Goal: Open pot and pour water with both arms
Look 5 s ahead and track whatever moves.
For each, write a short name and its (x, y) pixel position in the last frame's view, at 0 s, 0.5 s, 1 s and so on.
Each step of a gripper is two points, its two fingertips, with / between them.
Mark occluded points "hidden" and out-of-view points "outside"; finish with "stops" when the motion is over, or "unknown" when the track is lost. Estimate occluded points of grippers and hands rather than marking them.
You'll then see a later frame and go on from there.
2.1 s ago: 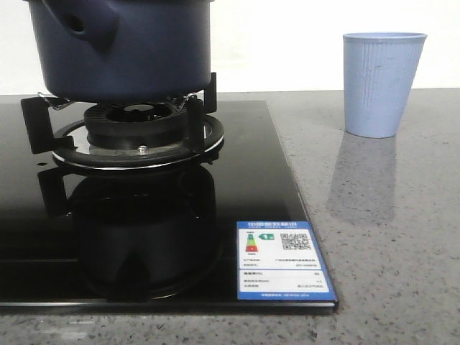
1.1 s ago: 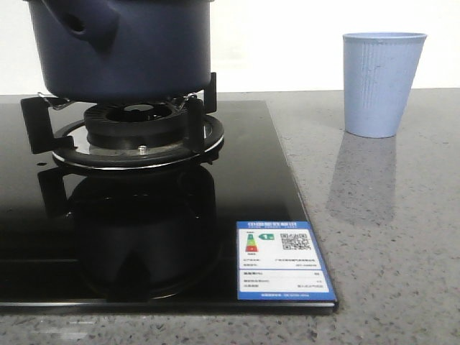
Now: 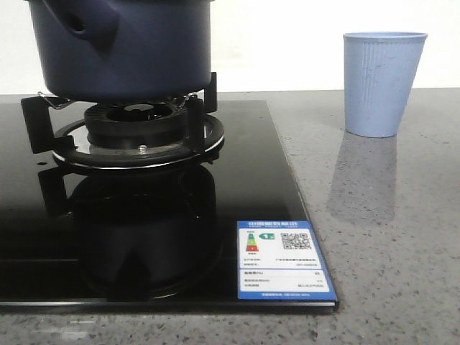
light blue ribbed cup: (379, 82) (379, 82) (379, 82) (379, 82) (379, 82) (379, 82) (379, 82) (379, 82) (374, 79) (370, 49) (370, 9)
right black gripper: outside outside outside outside outside outside (369, 73)/(420, 80) (353, 96)/(411, 98) (342, 97)/(400, 95) (338, 61)/(398, 57) (336, 13)/(402, 4)

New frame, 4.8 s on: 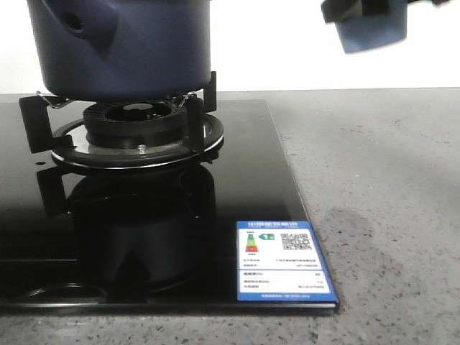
light blue ribbed cup: (370, 9) hidden hidden hidden hidden hidden hidden hidden hidden (425, 49) (395, 70)
right black gripper: (336, 13)/(402, 4) outside outside outside outside outside outside outside outside (387, 64)/(452, 56) (361, 88)/(424, 78)

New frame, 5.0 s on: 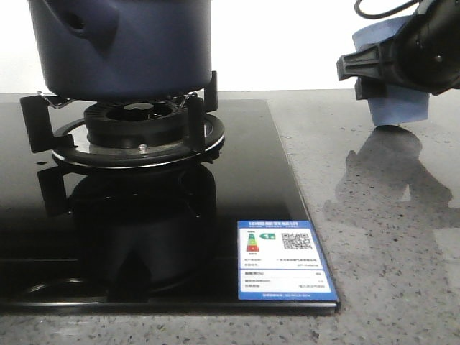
light blue ribbed cup: (395, 70) (391, 70) (397, 77) (398, 80) stops
right black gripper: (361, 88)/(424, 78) (356, 88)/(420, 78) (361, 93)/(425, 86) (361, 79)/(432, 77) (383, 81)/(445, 80) (415, 96)/(459, 93) outside outside outside outside outside

